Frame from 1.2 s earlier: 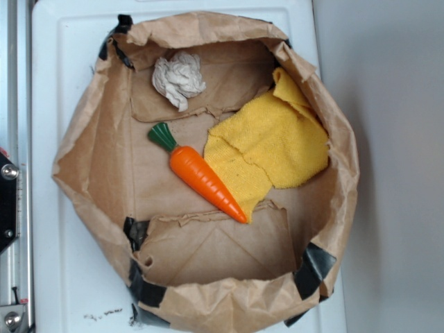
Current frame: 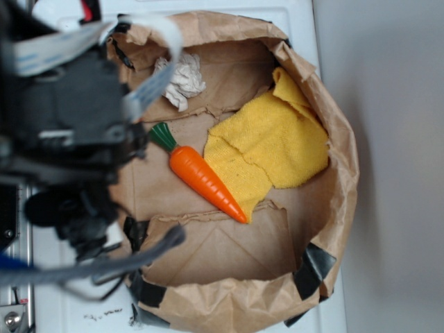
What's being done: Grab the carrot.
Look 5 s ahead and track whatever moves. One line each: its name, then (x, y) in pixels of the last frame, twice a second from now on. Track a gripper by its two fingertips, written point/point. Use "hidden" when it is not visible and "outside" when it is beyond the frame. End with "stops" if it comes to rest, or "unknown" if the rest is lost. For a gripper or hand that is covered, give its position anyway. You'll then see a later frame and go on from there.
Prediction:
black robot gripper: (111, 232)/(114, 142) (143, 221)/(146, 128) (156, 217)/(160, 124) (178, 214)/(181, 121) (183, 199)/(188, 108) (156, 174)/(172, 89) (148, 182)/(188, 105) (135, 194)/(187, 124) (133, 195)/(191, 131) (149, 181)/(205, 121) (164, 166)/(219, 111)

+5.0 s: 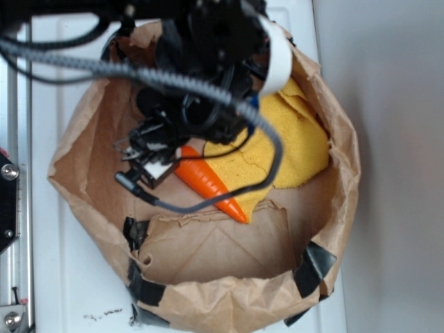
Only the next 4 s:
orange toy carrot: (197, 173) (197, 173) (197, 173) (197, 173) (197, 173) (203, 169) (210, 163) (198, 159) (191, 157)
black robot gripper: (164, 166)/(219, 111) (168, 178)/(221, 124) (171, 190)/(223, 137) (177, 200)/(228, 149) (195, 203)/(242, 153) (212, 195)/(238, 168) (223, 188)/(240, 164) (216, 185)/(229, 154) (212, 182)/(222, 148)

